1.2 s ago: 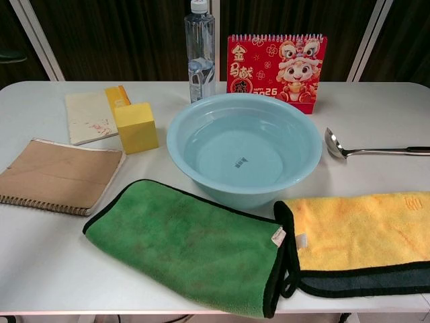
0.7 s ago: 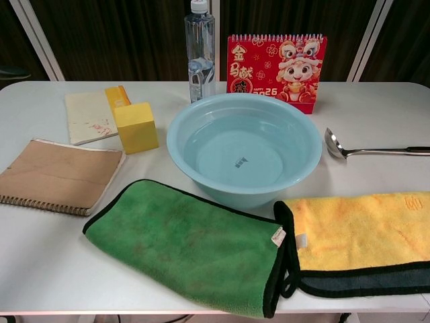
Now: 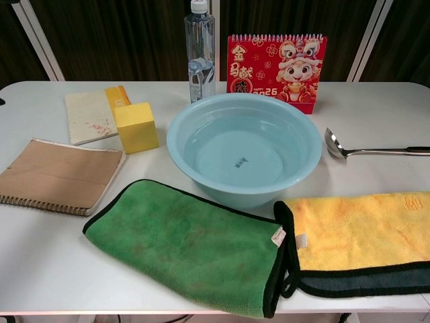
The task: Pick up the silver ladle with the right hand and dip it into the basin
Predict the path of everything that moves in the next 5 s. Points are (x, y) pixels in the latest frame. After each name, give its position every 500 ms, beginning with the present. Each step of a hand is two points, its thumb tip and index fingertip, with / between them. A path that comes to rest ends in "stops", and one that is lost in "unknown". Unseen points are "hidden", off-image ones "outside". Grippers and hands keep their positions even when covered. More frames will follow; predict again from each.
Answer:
silver ladle: (380, 149) (380, 149) (380, 149) (380, 149) (380, 149) (380, 149) (380, 149) (380, 148) (380, 144) (378, 139) (377, 133)
right robot hand: outside outside (418, 153)/(404, 129) (401, 154)/(393, 139) (395, 157)/(389, 144) (392, 157)/(389, 148) (393, 157)/(391, 149) (393, 156)/(393, 148) (398, 151)/(399, 144) (400, 143)/(403, 138) (401, 136)/(404, 131)

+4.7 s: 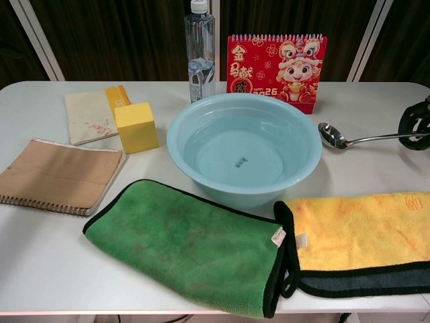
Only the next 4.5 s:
silver ladle: (376, 137) (377, 131) (375, 103) (356, 75) (306, 103) (283, 117) (270, 131) (268, 139) (275, 133) (278, 114)
right robot hand: (400, 139)/(403, 134) (402, 134)/(404, 129) (403, 109)/(406, 104) (388, 79)/(391, 73) (335, 96)/(333, 89) (312, 106)/(309, 98) (297, 118)/(294, 111) (296, 124)/(293, 116) (304, 116)/(300, 110) (309, 96)/(305, 90)

